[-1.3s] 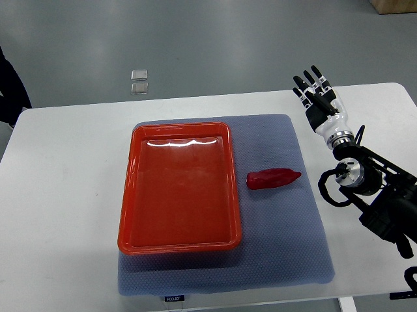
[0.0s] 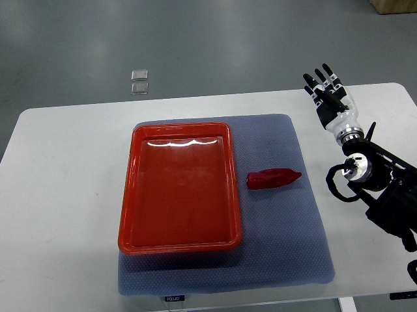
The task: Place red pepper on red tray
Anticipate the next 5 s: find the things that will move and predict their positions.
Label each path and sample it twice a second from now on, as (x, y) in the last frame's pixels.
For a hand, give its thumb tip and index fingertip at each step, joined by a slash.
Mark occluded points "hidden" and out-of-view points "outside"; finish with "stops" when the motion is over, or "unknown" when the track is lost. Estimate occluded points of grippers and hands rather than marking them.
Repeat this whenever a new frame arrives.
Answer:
red pepper: (272, 179) (272, 179) (272, 179) (272, 179) (272, 179) (272, 179) (259, 162) (243, 139) (216, 124) (185, 162) (179, 171)
white and black robot hand: (305, 75)/(324, 65) (289, 97)/(290, 70) (273, 119)/(257, 75) (281, 169)/(246, 135) (282, 186)/(247, 158) (279, 190)/(251, 170) (265, 172)/(240, 156) (248, 149)/(226, 135) (221, 133)/(200, 120) (189, 171)/(171, 159) (190, 186)/(163, 155)

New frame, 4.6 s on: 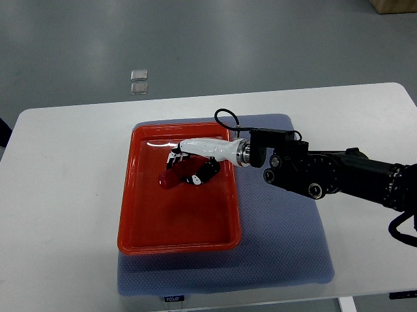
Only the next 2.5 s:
white and black robot hand: (185, 180)/(167, 168) (191, 188)/(162, 152) (189, 139)/(171, 96) (232, 66)/(247, 34) (272, 71)/(290, 61) (281, 74)/(300, 66)

